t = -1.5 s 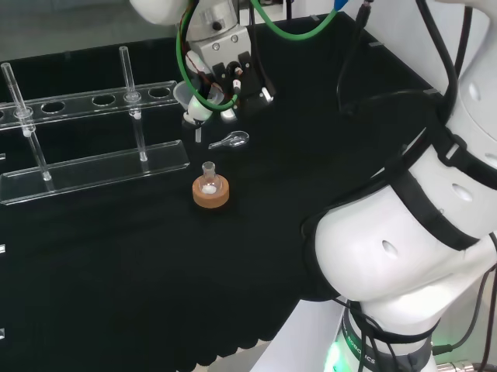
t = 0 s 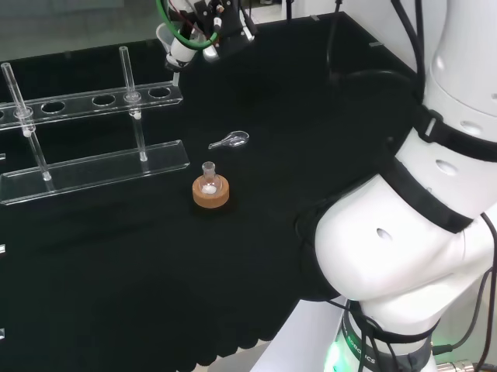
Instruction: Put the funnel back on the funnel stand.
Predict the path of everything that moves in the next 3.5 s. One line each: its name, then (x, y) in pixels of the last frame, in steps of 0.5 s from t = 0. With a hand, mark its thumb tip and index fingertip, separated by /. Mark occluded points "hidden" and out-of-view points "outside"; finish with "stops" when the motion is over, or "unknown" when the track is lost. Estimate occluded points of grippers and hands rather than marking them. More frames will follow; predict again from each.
translucent plastic funnel: (177, 48) (172, 53) (158, 52) (160, 60) (162, 69) (162, 76) (160, 83) (158, 87)
robot hand: (172, 66)/(193, 41) (167, 70)/(187, 44) (154, 68)/(173, 43) (155, 77)/(174, 52) (156, 85)/(176, 60) (155, 91)/(176, 64) (150, 90)/(176, 63) (147, 90)/(176, 62)

